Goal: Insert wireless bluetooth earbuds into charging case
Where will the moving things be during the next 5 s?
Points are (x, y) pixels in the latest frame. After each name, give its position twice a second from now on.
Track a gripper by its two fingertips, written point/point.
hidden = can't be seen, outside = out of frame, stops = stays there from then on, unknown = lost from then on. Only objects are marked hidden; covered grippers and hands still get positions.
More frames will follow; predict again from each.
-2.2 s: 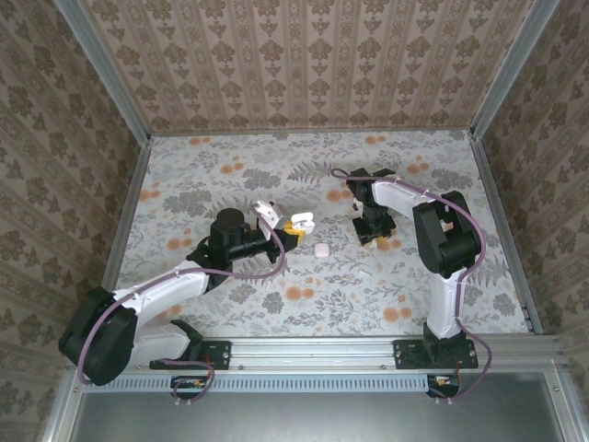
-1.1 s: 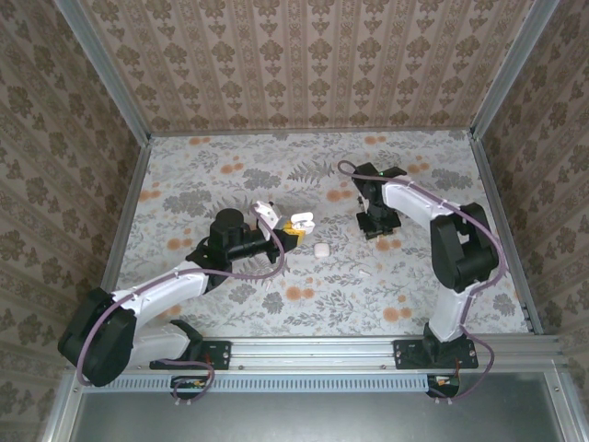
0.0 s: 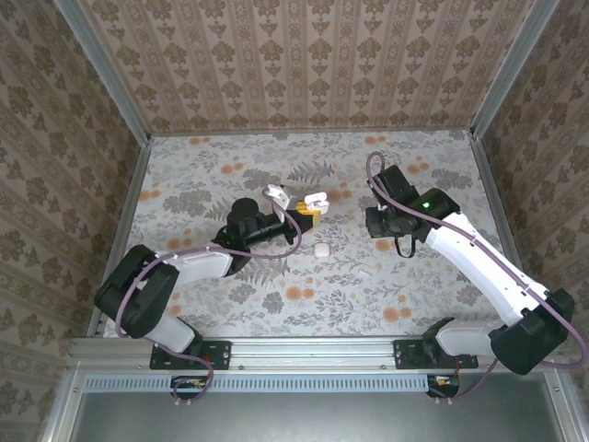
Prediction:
white earbud charging case: (317, 203) (326, 207) (334, 206) (334, 208) (333, 205) (333, 203) (332, 205) (331, 205) (330, 203) (327, 205) (323, 209)
robot's left gripper: (317, 208)/(319, 211) (327, 212)/(329, 215) (334, 212)/(336, 215) (335, 212)/(337, 215) (335, 208)/(336, 211) (335, 208)/(337, 211) (334, 211)/(336, 214) (333, 212)/(335, 215) (332, 209)/(334, 212) (324, 207)/(326, 211) (320, 211)/(320, 215)
robot's right gripper: (373, 221)/(379, 221) (369, 209)/(374, 209) (350, 195)/(356, 194) (341, 194)/(347, 193) (340, 196)/(345, 194) (339, 198)/(345, 196) (337, 203)/(344, 201) (335, 205)/(347, 202) (333, 204)/(348, 202) (346, 191)/(361, 190) (336, 192)/(344, 195)

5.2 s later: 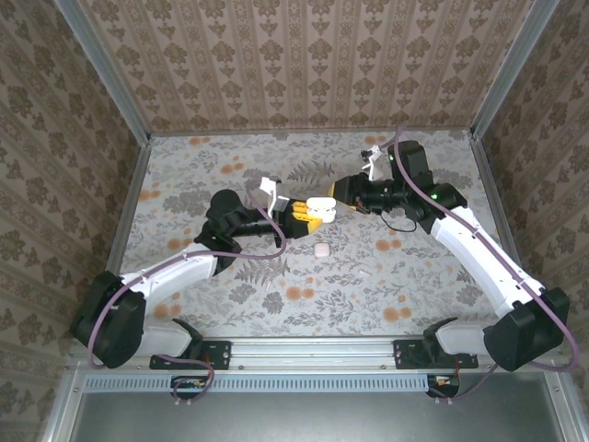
white earbud charging case: (321, 210) (321, 213) (320, 215) (287, 207) (271, 212) (266, 226) stops
white earbud charging case: (321, 250) (321, 250) (321, 250) (321, 250) hidden hidden hidden (321, 250) (328, 247) (336, 245) (344, 242)
robot's left gripper: (321, 213)/(321, 218) (320, 215)/(321, 219) (320, 213)/(320, 217) (282, 201)/(285, 203) (272, 222)/(275, 222) (266, 227)/(270, 227) (249, 217)/(259, 218) (245, 212)/(255, 213) (246, 213)/(257, 214) (247, 212)/(257, 213) (252, 215)/(263, 216)
robot's right gripper: (328, 192)/(335, 195) (317, 195)/(323, 197) (321, 199)/(327, 200) (339, 206)/(349, 208) (319, 244)/(332, 244) (316, 257)/(332, 257) (316, 261)/(334, 260) (313, 255)/(331, 253) (314, 254)/(331, 251) (334, 239)/(353, 232) (351, 230)/(366, 229)

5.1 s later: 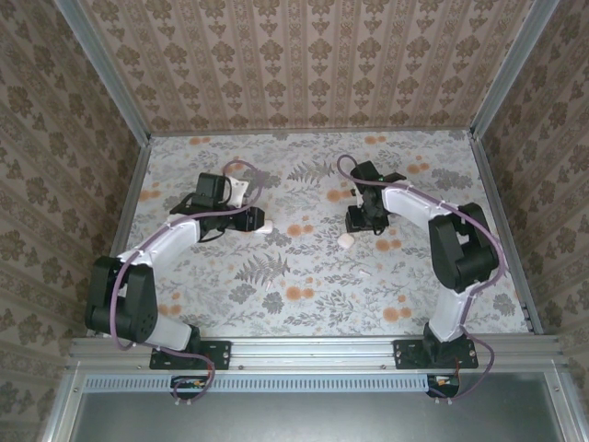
white earbud charging case: (346, 241) (346, 242) (345, 242) (344, 242) (338, 243) (336, 242) (339, 239) (345, 235) (345, 235) (346, 235) (338, 204)
robot's left gripper: (254, 216)/(264, 217) (256, 216)/(266, 217) (259, 215)/(269, 217) (258, 217)/(268, 218) (258, 219)/(268, 220) (259, 221)/(269, 223) (259, 222)/(269, 223) (259, 222)/(269, 223) (259, 222)/(269, 224) (261, 219)/(270, 221) (291, 216)/(300, 224)
robot's right gripper: (352, 227)/(365, 226) (356, 230)/(365, 230) (343, 253)/(352, 254) (337, 239)/(356, 241) (325, 249)/(341, 252) (323, 251)/(333, 253) (329, 244)/(344, 247) (338, 235)/(356, 238) (335, 229)/(356, 232) (339, 232)/(352, 234) (331, 200)/(342, 204)

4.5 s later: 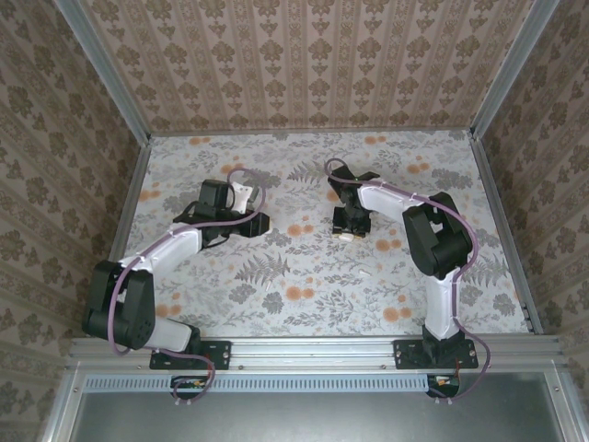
white earbud charging case: (346, 235) (338, 204) (329, 203) (328, 205) (321, 200) (307, 185) (305, 188) (304, 191) (305, 197) stops
robot's left gripper: (261, 219)/(270, 221) (292, 216)/(301, 224) (322, 206)/(331, 217) (329, 200)/(337, 210) (327, 199)/(329, 201) (305, 184)/(305, 186) (305, 189)/(305, 190) (304, 189)/(305, 193) (282, 193)/(287, 204) (293, 198)/(296, 209) (302, 197)/(303, 207)
robot's right gripper: (339, 232)/(352, 234) (330, 199)/(342, 203) (323, 195)/(334, 201) (323, 199)/(334, 206) (321, 194)/(338, 202) (329, 175)/(338, 179) (306, 181)/(311, 183) (307, 184)/(308, 184) (310, 191)/(312, 189) (308, 193)/(309, 191) (307, 195)/(309, 193)

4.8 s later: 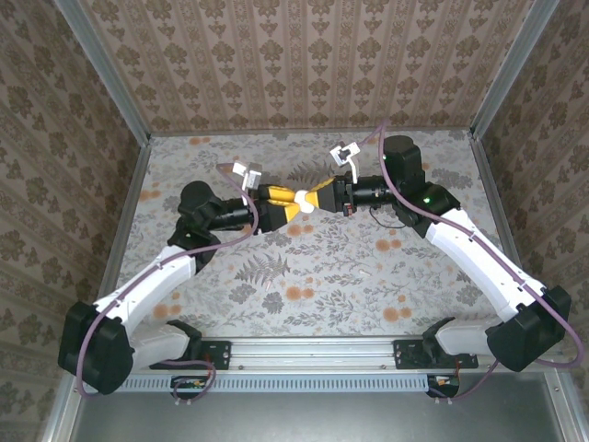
white earbud charging case: (305, 201) (305, 202) (304, 204) (303, 206) (297, 203) (278, 203) (239, 219) (235, 228) (232, 234) stops
robot's left gripper: (297, 196)/(299, 206) (305, 199)/(306, 207) (307, 204)/(307, 205) (303, 207)/(304, 210) (301, 209)/(302, 211) (279, 206)/(280, 209) (239, 223)/(242, 225) (231, 237)/(234, 239) stops
robot's right gripper: (307, 195)/(309, 193) (307, 195)/(309, 193) (307, 195)/(309, 193) (305, 196)/(309, 192) (307, 191)/(313, 189) (323, 189)/(332, 190) (282, 262)/(294, 263) (264, 282)/(277, 282) (259, 282)/(271, 282) stops

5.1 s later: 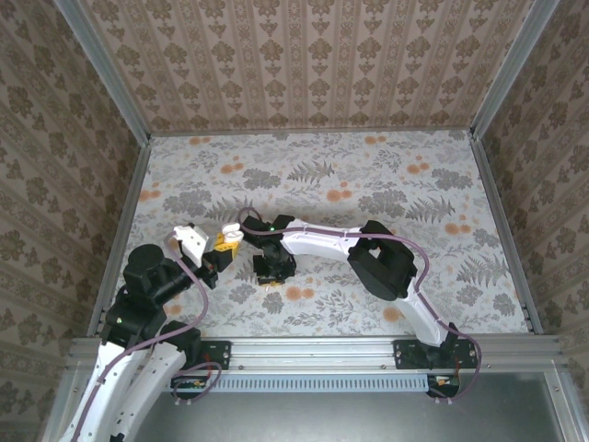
white earbud charging case: (232, 234) (240, 232) (253, 225) (266, 218) (280, 216) (281, 216) (282, 216) (283, 216) (282, 215) (285, 218) (288, 220)
white wireless earbud: (268, 285) (275, 271) (288, 240) (301, 209) (291, 203) (279, 212) (279, 215) (278, 216) (278, 215) (280, 218) (284, 220)
robot's left gripper: (232, 239)/(234, 241) (237, 238)/(240, 241) (250, 228)/(252, 231) (267, 222)/(269, 225) (280, 220)/(282, 223) (282, 219)/(283, 222) (283, 219)/(285, 222) (284, 220)/(285, 223) (283, 219)/(284, 222) (284, 221)/(286, 224) (289, 224)/(290, 227)
robot's right gripper: (264, 283)/(269, 283) (278, 271)/(282, 271) (298, 233)/(299, 233) (303, 207)/(304, 206) (292, 202)/(293, 201) (281, 208)/(283, 206) (280, 213)/(281, 211) (278, 218)/(282, 210) (291, 205)/(301, 193) (337, 205)/(350, 204) (348, 250)/(360, 250)

